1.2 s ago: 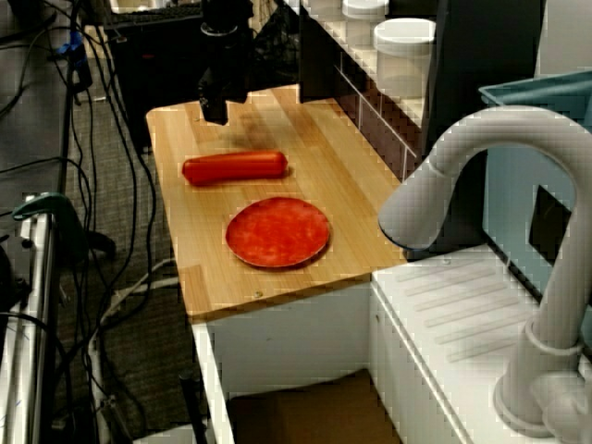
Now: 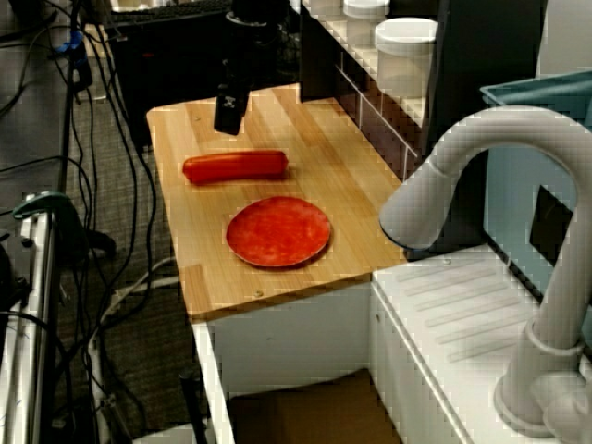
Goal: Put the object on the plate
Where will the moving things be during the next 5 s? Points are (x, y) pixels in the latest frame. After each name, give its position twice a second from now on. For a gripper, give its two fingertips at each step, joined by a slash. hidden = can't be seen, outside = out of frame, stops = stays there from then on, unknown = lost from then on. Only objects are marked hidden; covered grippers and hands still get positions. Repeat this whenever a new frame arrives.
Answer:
red toy sausage: (235, 166) (235, 166) (235, 165) (234, 162) (235, 160) (231, 145) (234, 141) (242, 169) (247, 192) (251, 208) (252, 211)
black robot gripper: (226, 132)/(241, 108) (228, 150)/(237, 122) (230, 164)/(235, 136) (231, 174)/(234, 148) (239, 176)/(240, 153) (236, 161)/(238, 140) (235, 159)/(240, 136) (242, 188)/(249, 163) (246, 212)/(253, 187) (250, 226)/(257, 201) (251, 228)/(258, 203)

